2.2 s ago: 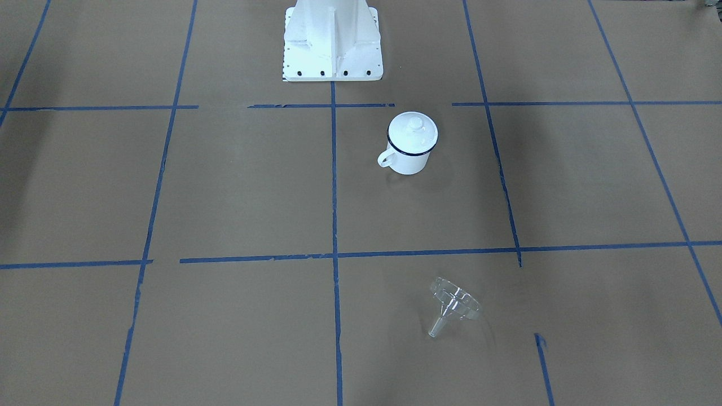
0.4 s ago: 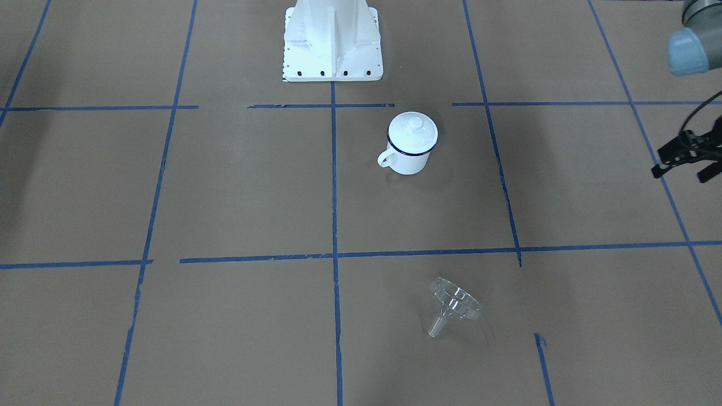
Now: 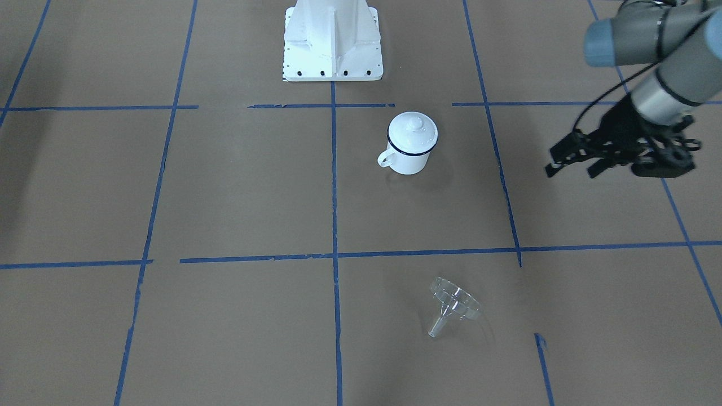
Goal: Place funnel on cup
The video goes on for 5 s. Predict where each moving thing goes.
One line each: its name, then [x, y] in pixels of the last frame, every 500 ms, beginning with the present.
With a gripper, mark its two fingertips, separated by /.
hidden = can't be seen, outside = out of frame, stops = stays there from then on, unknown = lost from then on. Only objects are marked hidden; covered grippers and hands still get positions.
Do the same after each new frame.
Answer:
white round lid: [413, 131] [413, 131] [413, 131] [413, 131] [413, 131] [413, 131] [413, 131] [415, 131] [442, 127] [468, 124] [477, 135]
robot's left gripper: [568, 172]/[530, 173] [472, 141]/[433, 148] [444, 124]/[406, 134] [439, 123]/[405, 133] [435, 123]/[405, 132] [431, 122]/[403, 130] [422, 122]/[405, 127] [419, 120]/[405, 124] [429, 113]/[414, 116] [472, 109]/[458, 112] [494, 122]/[481, 126]

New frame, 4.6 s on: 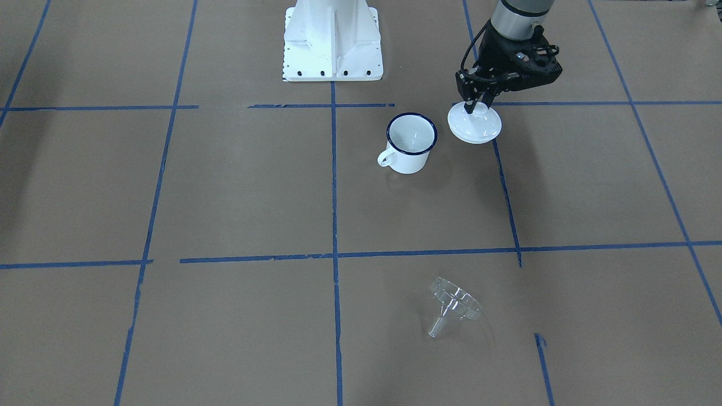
white round lid: [474, 123] [478, 139] [478, 146] stops
robot's left gripper: [481, 109]/[467, 113] [493, 127]/[480, 131] [481, 138]/[469, 141] [483, 137]/[466, 142] [499, 131]/[466, 142] [480, 188]/[456, 206] [481, 235]/[474, 254] [476, 263]/[477, 285] [471, 289]/[472, 313] [462, 300]/[463, 321] [459, 315]/[459, 318]

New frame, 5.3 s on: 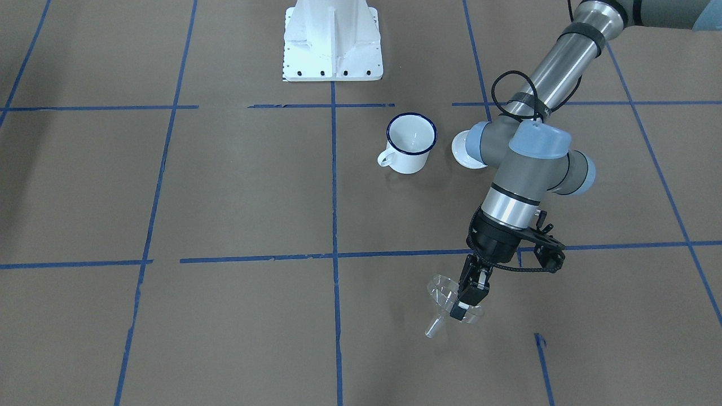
clear funnel: [452, 303] [436, 230] [419, 157] [414, 131] [414, 124] [414, 120] [413, 120] [413, 121] [413, 124] stops
robot's left gripper: [457, 317]/[457, 319] [439, 277]/[439, 279] [414, 174]/[413, 175] [402, 127]/[401, 128] [407, 126]/[406, 128] [401, 135]/[400, 136] [399, 135]/[398, 136] [400, 138]/[398, 139] [400, 142]/[399, 143] [398, 147]/[397, 148] [408, 133]/[385, 153]

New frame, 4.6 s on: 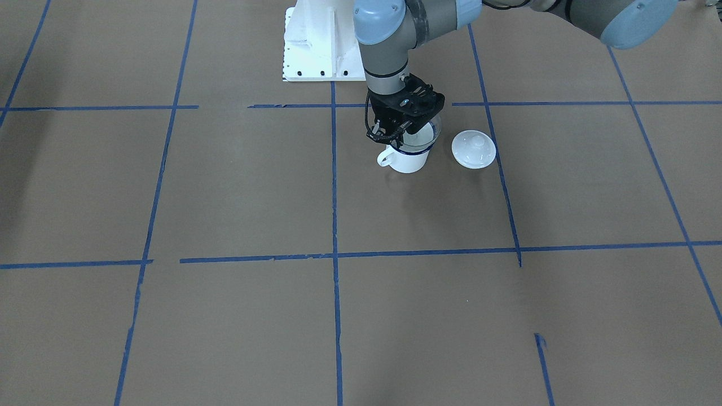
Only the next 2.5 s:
robot's left gripper: [399, 146]/[396, 149] [409, 130]/[383, 153] [427, 127]/[395, 150] [520, 150]/[475, 166] [707, 168]/[651, 172] outside

